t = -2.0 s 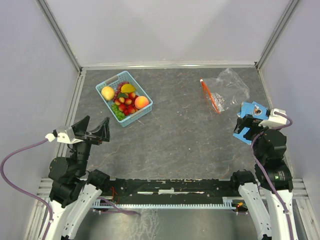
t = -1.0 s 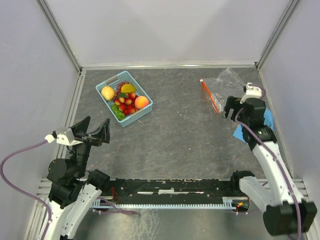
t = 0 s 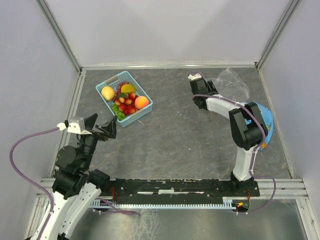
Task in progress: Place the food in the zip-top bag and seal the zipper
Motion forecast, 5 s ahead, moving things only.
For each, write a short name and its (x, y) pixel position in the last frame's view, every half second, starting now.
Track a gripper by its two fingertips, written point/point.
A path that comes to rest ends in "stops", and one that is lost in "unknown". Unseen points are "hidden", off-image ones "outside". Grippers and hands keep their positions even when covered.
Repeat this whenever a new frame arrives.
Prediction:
clear zip-top bag with orange zipper: (226, 91) (224, 91) (220, 93) (203, 97) (186, 106) (171, 111) (170, 113) (169, 114) (169, 113) (171, 113) (176, 112)
robot's left gripper: (99, 113)/(116, 115) (101, 112)/(118, 114) (109, 111)/(126, 113) (116, 112)/(131, 114) (136, 119)/(147, 118) (151, 126)/(160, 124) (159, 127)/(167, 126) (164, 130)/(164, 130) (164, 127)/(164, 127) (171, 126)/(171, 126) (174, 123)/(174, 123)
robot's right gripper: (208, 99)/(218, 94) (213, 98)/(217, 95) (217, 94)/(217, 94) (210, 98)/(210, 98) (194, 109)/(194, 109) (181, 117)/(181, 117) (175, 122)/(175, 122) (173, 124)/(173, 124) (175, 127)/(180, 124) (176, 128)/(183, 124) (191, 120)/(191, 120)

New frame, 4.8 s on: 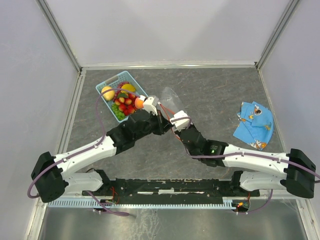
clear zip-top bag with orange zipper: (173, 113) (182, 111) (189, 109) (192, 111) (193, 109) stops
robot's left gripper: (173, 124)/(173, 124) (174, 123)/(174, 123) (178, 121)/(178, 121) (175, 118)/(178, 119) (154, 108)/(164, 107) (132, 106)/(146, 101) (133, 104)/(146, 98) (134, 106)/(147, 101) (134, 106)/(147, 101) (134, 105)/(146, 101) (130, 102)/(142, 98)
robot's right gripper: (184, 123)/(184, 123) (203, 117)/(203, 117) (204, 117)/(204, 117) (203, 116)/(203, 116) (200, 113)/(200, 113) (200, 112)/(200, 112) (203, 113)/(203, 113) stops

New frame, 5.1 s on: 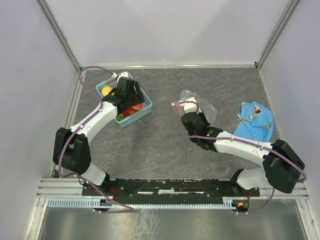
clear zip-top bag with orange zipper: (195, 110) (191, 111) (187, 114) (183, 116) (183, 118) (185, 118) (182, 119) (179, 119) (176, 119) (175, 120) (173, 121)
orange peach: (137, 103) (145, 108) (158, 113) (168, 118) (167, 122) (167, 124) (165, 122) (158, 120) (156, 119) (160, 121) (162, 122)
robot's left gripper: (130, 103)/(142, 99) (139, 109)/(150, 105) (154, 113)/(163, 111) (164, 117)/(172, 116) (160, 122)/(170, 120) (161, 122)/(171, 121) (158, 121)/(169, 121) (150, 121)/(162, 120) (149, 119)/(162, 118) (152, 121)/(166, 121) (144, 122)/(159, 121)
robot's right gripper: (201, 114)/(201, 114) (196, 115)/(196, 115) (189, 118)/(189, 118) (182, 120)/(182, 120) (180, 120)/(180, 120) (176, 121)/(176, 121) (172, 121)/(172, 121) (169, 121)/(169, 121) stops

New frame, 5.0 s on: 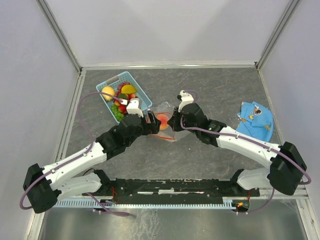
clear zip-top bag with orange zipper: (173, 121) (172, 121) (173, 123) (176, 125) (178, 124) (179, 122) (184, 119) (189, 116) stops
orange peach: (162, 122) (163, 122) (165, 123) (167, 124) (172, 127) (177, 129) (183, 129) (190, 128) (194, 126) stops
robot's left gripper: (145, 122)/(159, 121) (145, 125)/(152, 124) (154, 122)/(154, 122) (161, 117)/(161, 117) (167, 114)/(167, 114) (169, 110)/(169, 110) (167, 112)/(167, 112) (164, 108)/(173, 110) (138, 96)/(152, 95) (111, 97)/(125, 92) (102, 88)/(116, 85)
robot's right gripper: (168, 122)/(168, 122) (169, 122)/(169, 122) (174, 124)/(174, 124) (181, 122)/(182, 121) (184, 115)/(184, 115) (192, 110)/(192, 110) (200, 109)/(200, 109) (202, 107)/(202, 107) (204, 104)/(204, 104) (201, 104)/(201, 104) (200, 105)/(200, 105)

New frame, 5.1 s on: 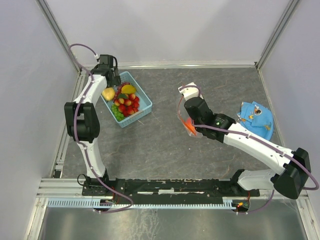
clear zip-top bag with orange zipper: (191, 115) (191, 116) (192, 118) (192, 120) (191, 121) (191, 121) (188, 122) (185, 123) stops
orange peach: (193, 125) (194, 127) (197, 128) (199, 129) (199, 130) (198, 128) (195, 127) (193, 127) (190, 127) (193, 126) (194, 126)
yellow pear: (108, 94) (109, 95) (110, 95) (111, 90) (118, 96) (133, 103) (150, 108) (159, 109) (162, 113) (166, 119) (167, 117)
robot's left gripper: (102, 88)/(116, 85) (103, 93)/(116, 91) (105, 96)/(117, 94) (104, 90)/(117, 87) (112, 97)/(124, 91) (128, 103)/(137, 97) (149, 108)/(157, 104) (158, 109)/(164, 106) (160, 114)/(167, 110) (162, 119)/(172, 117) (163, 117)/(174, 116)
robot's right gripper: (200, 105)/(200, 105) (199, 105)/(199, 105) (199, 107)/(199, 107) (196, 109)/(196, 109) (193, 110)/(193, 110) (188, 113)/(188, 113) (182, 112)/(182, 112) (177, 114)/(177, 114) stops

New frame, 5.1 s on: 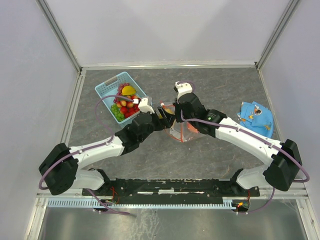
clear zip-top bag with orange zipper: (183, 122) (182, 121) (180, 120) (178, 123) (178, 124) (180, 123) (180, 123) (179, 123) (177, 123) (176, 122) (176, 119)
orange peach: (194, 126) (189, 127) (188, 125) (183, 126) (183, 127) (188, 127) (187, 127) (185, 125) (183, 127) (180, 128) (174, 128)
yellow pear: (167, 116) (161, 118) (162, 117) (164, 127) (163, 131) (165, 127) (166, 127) (171, 124) (169, 120) (169, 117) (169, 114)
robot's left gripper: (163, 118)/(175, 116) (155, 120)/(168, 118) (158, 119)/(171, 118) (158, 119)/(172, 118) (157, 119)/(170, 118) (144, 118)/(157, 114) (158, 125)/(169, 121) (163, 123)/(173, 119) (154, 119)/(165, 115) (154, 122)/(160, 121) (161, 121)/(161, 121)
robot's right gripper: (175, 112)/(175, 112) (176, 109)/(176, 109) (172, 110)/(172, 110) (170, 111)/(170, 111) (169, 112)/(169, 112) (171, 111)/(171, 111) (169, 112)/(169, 112) (167, 112)/(167, 112) (169, 110)/(169, 110) (170, 110)/(170, 110) (176, 111)/(176, 111)

